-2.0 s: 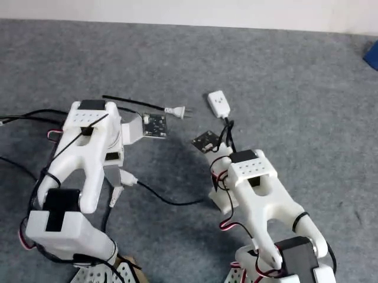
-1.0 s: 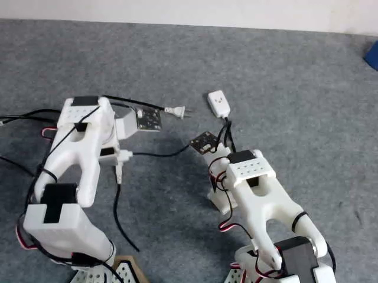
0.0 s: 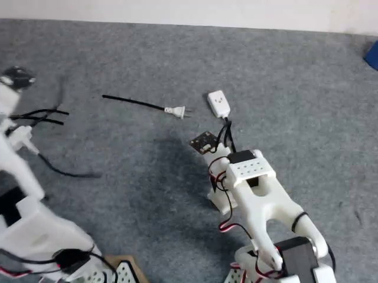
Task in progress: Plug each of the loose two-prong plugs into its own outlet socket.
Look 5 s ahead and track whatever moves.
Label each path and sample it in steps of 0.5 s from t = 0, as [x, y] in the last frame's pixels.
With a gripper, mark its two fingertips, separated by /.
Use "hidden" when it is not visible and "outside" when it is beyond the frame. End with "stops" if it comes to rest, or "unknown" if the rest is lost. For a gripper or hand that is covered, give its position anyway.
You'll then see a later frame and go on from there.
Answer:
white outlet socket with black cord: [220, 107] [220, 107] [220, 107] [220, 107] [220, 107] [220, 107] [220, 105] [207, 105] [174, 115] [153, 162] [146, 204]
left gripper: [7, 152]/[0, 134] outside outside outside [200, 109]/[182, 104] [221, 106]/[201, 107] [227, 103]/[210, 106] [215, 105]/[200, 102] [182, 120]/[169, 109] [156, 169]/[149, 155] [145, 211]/[144, 197]
right gripper: [223, 202]/[234, 195] [223, 202]/[234, 195] [233, 191]/[245, 186] [244, 180]/[256, 178] [254, 170]/[267, 169] [256, 169]/[269, 169] [256, 169]/[269, 169] [256, 171]/[269, 171] stops

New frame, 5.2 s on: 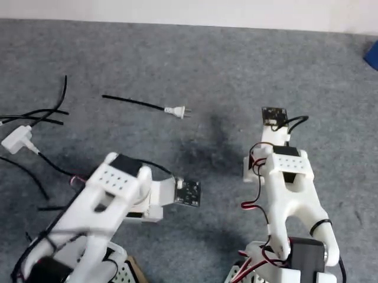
white outlet socket with black cord: [144, 213] [140, 217] [135, 221] [135, 221] [135, 226] [135, 231] [135, 236] [135, 237] [136, 228] [140, 205] [161, 189]
left gripper: [142, 220]/[144, 206] [137, 215]/[137, 201] [132, 210]/[131, 196] [129, 224]/[129, 209] [128, 226]/[128, 213] [127, 228]/[127, 216] [126, 231]/[126, 220] [129, 240]/[132, 225] [133, 236]/[137, 220] [139, 213]/[140, 197] [159, 197]/[162, 181]

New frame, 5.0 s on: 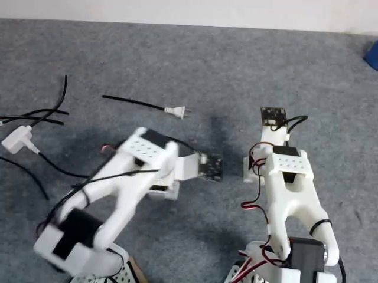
white outlet socket with black cord: [161, 189] [173, 190] stops
white two-prong plug with black cord: [170, 110] [170, 110] [170, 110] [170, 110] [170, 110] [170, 110] [173, 114] [207, 133] [236, 163] [230, 184] [229, 183]
left gripper: [159, 197]/[162, 181] [172, 199]/[174, 182] [148, 168]/[137, 156] [126, 151]/[110, 148] [117, 144]/[99, 144] stops
right gripper: [255, 173]/[268, 173] [255, 173]/[268, 173] [251, 175]/[264, 173] [208, 138]/[218, 128] [181, 122]/[187, 107] [174, 118]/[177, 106] [175, 120]/[179, 110] [205, 138]/[213, 131] [230, 168]/[241, 163] [224, 190]/[235, 184] [221, 190]/[234, 183]

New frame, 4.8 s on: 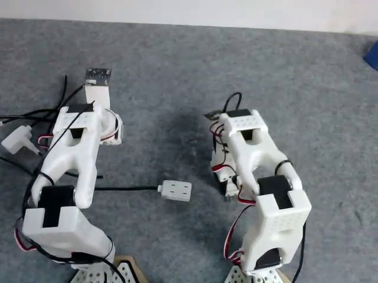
white two-prong plug with black cord: [230, 183] [227, 183] [228, 182] [228, 183] [228, 184] [228, 184] [224, 189] [225, 192] [226, 192] [220, 174] [205, 128]
left gripper: [118, 144]/[99, 144] [119, 148]/[100, 147] [119, 149]/[100, 147] [119, 149]/[100, 147] [119, 149]/[100, 147] [119, 149]/[100, 147] [119, 149]/[100, 147] [120, 149]/[102, 147] [120, 149]/[102, 147] [122, 143]/[104, 142] [127, 130]/[108, 128]
right gripper: [224, 190]/[235, 184] [217, 189]/[233, 182] [214, 184]/[232, 179] [213, 180]/[231, 175] [213, 176]/[230, 172] [218, 179]/[233, 174] [217, 183]/[229, 178] [216, 186]/[228, 181] [215, 188]/[228, 183] [211, 172]/[223, 167] [199, 128]/[210, 124]

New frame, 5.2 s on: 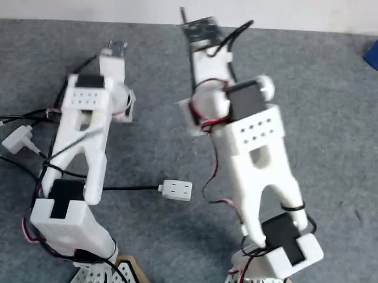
white two-prong plug with black cord: [199, 109] [157, 108] [164, 126] [165, 140] [161, 152] [169, 166] [173, 167] [176, 168] [175, 174] [175, 181] [175, 185]
left gripper: [129, 124]/[110, 123] [123, 135]/[81, 121] [141, 174]/[91, 162] [154, 180]/[103, 169] [164, 176]/[113, 165] [164, 173]/[113, 165] [156, 168]/[105, 163] [149, 162]/[97, 161] [133, 168]/[87, 166] [120, 160]/[78, 163] [117, 156]/[76, 161]
right gripper: [194, 110]/[204, 107] [152, 110]/[162, 105] [160, 127]/[170, 121] [160, 140]/[170, 134] [156, 151]/[166, 145] [164, 166]/[174, 160] [168, 168]/[177, 161] [172, 170]/[180, 163] [171, 178]/[174, 169] [173, 187]/[170, 177] [173, 190]/[169, 181]

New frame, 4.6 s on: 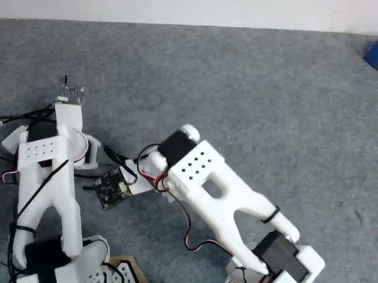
white outlet socket with black cord: [174, 190] [174, 190] [174, 190] [175, 189] [176, 189] [187, 179] [190, 177] [177, 184] [178, 180] [183, 176] [185, 180]
white two-prong plug with black cord: [175, 183] [175, 185] [175, 186] [175, 183] [175, 180] [175, 175] [168, 187] [167, 189] [163, 179] [161, 174] [164, 182]
right gripper: [173, 188]/[169, 179] [173, 190]/[169, 181] [173, 191]/[169, 182] [173, 189]/[169, 179] [173, 186]/[169, 176] [171, 180]/[171, 170] [164, 191]/[166, 181] [162, 194]/[165, 184] [157, 182]/[161, 173] [155, 177]/[160, 168] [159, 185]/[163, 176]

